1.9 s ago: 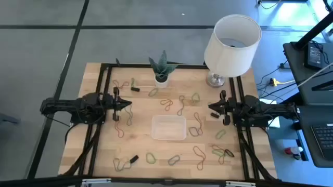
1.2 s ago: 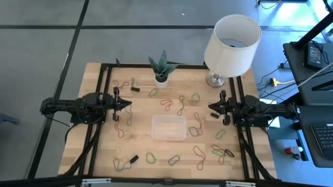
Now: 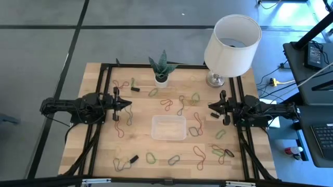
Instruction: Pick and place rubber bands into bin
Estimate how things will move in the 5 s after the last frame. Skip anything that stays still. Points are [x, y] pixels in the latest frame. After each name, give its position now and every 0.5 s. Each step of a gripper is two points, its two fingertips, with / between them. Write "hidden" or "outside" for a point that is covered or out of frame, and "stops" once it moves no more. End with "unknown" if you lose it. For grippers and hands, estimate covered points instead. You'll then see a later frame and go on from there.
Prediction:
robot's right gripper: [208, 107]/[208, 106] [209, 107]/[208, 106] [215, 94]/[215, 94] [211, 104]/[212, 103] [214, 114]/[215, 110] [213, 116]/[214, 115] [201, 105]/[201, 105] [167, 119]/[167, 119] [168, 129]/[168, 129] stops

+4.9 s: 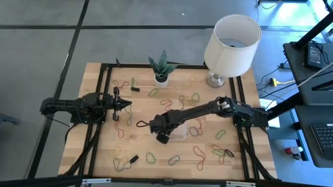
robot's left gripper: [132, 103]/[132, 103] [132, 103]/[132, 103] [132, 103]/[132, 103] [132, 103]/[132, 103] [132, 103]/[132, 103] [132, 101]/[132, 101] [141, 96]/[141, 97] [131, 96]/[133, 98] [126, 101]/[130, 103] [130, 108]/[133, 108] [132, 108]/[132, 108]
robot's right gripper: [166, 130]/[167, 127] [165, 122]/[166, 122] [180, 120]/[180, 120] [196, 120]/[196, 119] [200, 119]/[200, 119] [202, 118]/[202, 118] [202, 118]/[202, 118] [203, 118]/[203, 118] [203, 120]/[203, 120] stops

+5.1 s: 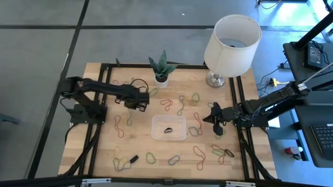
long gray rubber band: [130, 115] hidden hidden [160, 132] stops
robot's left gripper: [133, 106]/[133, 107] [145, 108]/[145, 108] [168, 119]/[168, 119] [166, 127]/[166, 127] [163, 126]/[164, 128] [162, 121]/[165, 125] [154, 108]/[154, 108] [144, 103]/[144, 103] [139, 95]/[139, 95] stops
robot's right gripper: [203, 121]/[203, 121] [203, 121]/[203, 121] [202, 121]/[202, 121] [203, 122]/[203, 122] [203, 122]/[203, 122] [203, 122]/[203, 122] [201, 121]/[201, 120] [194, 105]/[194, 105] [191, 99]/[192, 99] [190, 103]/[194, 103] [192, 104]/[194, 104]

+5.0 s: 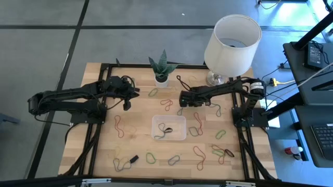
robot's left gripper: [139, 95]/[139, 96] [141, 97]/[141, 97] [141, 99]/[141, 99] [141, 101]/[141, 101] [141, 101]/[141, 101] [141, 101]/[141, 101] [141, 101]/[141, 101] [142, 101]/[142, 101] [133, 99]/[133, 99] [125, 108]/[126, 108] [119, 118]/[122, 122]
robot's right gripper: [192, 104]/[194, 104] [194, 98]/[194, 98] [181, 95]/[181, 95] [172, 117]/[172, 117] [173, 128]/[173, 128] [174, 130]/[177, 126] [176, 126]/[179, 122] [188, 113]/[188, 113] [203, 112]/[203, 112] [198, 115]/[198, 115] [198, 117]/[198, 117]

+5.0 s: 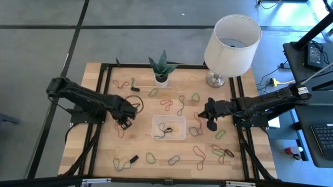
red rubber band: [119, 127] [119, 127] [119, 127] [119, 127] hidden hidden hidden hidden hidden [162, 126] [162, 126]
robot's left gripper: [119, 118]/[122, 122] [119, 121]/[120, 125] [117, 122]/[118, 126] [118, 122]/[118, 122] [123, 120]/[123, 120] [134, 115]/[134, 115] [155, 116]/[155, 116] [159, 122]/[159, 122] [160, 128]/[160, 128] [161, 125]/[162, 129] [158, 106]/[158, 106]

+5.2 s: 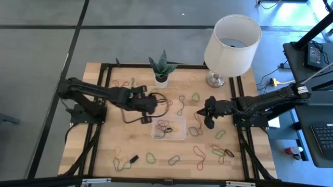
small gray rubber band: [194, 131] [194, 131] hidden hidden hidden [188, 119] hidden hidden hidden [172, 125] [172, 125]
robot's left gripper: [152, 105]/[152, 105] [139, 106]/[139, 106] [135, 106]/[135, 106] [135, 107]/[135, 107] [135, 107]/[135, 107] [135, 107]/[135, 107] [135, 107]/[135, 107] [135, 107]/[135, 107] [135, 108]/[135, 108] [141, 114]/[141, 114] [142, 125]/[143, 126]
robot's right gripper: [197, 113]/[197, 113] [199, 118]/[199, 118] [196, 128]/[197, 127] [195, 130]/[196, 128] [198, 126]/[198, 126] [185, 115]/[185, 115] [174, 124]/[174, 124] [177, 124]/[178, 122] [181, 122]/[182, 119] [203, 120]/[203, 119] [210, 119]/[210, 118]

